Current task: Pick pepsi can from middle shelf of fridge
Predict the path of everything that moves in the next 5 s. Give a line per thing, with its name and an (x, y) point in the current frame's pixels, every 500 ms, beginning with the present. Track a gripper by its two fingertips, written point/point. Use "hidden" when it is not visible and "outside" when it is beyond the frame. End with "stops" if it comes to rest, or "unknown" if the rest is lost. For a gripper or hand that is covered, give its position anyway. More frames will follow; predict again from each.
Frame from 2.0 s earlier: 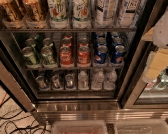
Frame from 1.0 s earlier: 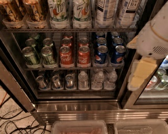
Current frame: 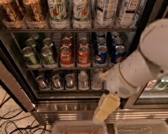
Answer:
robot gripper: (97, 122)/(100, 76) (86, 129)/(94, 87) (74, 127)/(86, 88) (70, 128)/(83, 88) (70, 122)/(86, 84) (73, 113)/(93, 78) (74, 107)/(98, 75) (76, 103)/(103, 75) (80, 97)/(108, 73) (84, 90)/(114, 70) (88, 83)/(120, 68)

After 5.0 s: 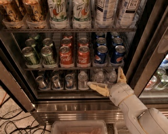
robot gripper: (88, 83)/(120, 68) (89, 79)/(119, 66) (88, 77)/(118, 63) (87, 74)/(116, 61) (88, 73)/(114, 61) (88, 72)/(113, 61) (90, 70)/(111, 61) (90, 69)/(111, 60) (91, 68)/(112, 59) (92, 64)/(110, 57) (92, 61)/(109, 54)

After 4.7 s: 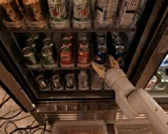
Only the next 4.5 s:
blue pepsi can: (101, 55) (101, 55) (101, 55) (101, 55) (101, 55) (101, 55) (104, 53) (102, 52) (94, 52) (88, 54)
robot gripper: (92, 63)/(110, 55) (92, 60)/(109, 53) (92, 57)/(109, 52) (93, 56)/(108, 52) (93, 56)/(108, 52) (93, 55)/(109, 51) (95, 55)/(112, 50) (93, 54)/(111, 49) (85, 57)/(102, 48) (80, 62)/(93, 48)

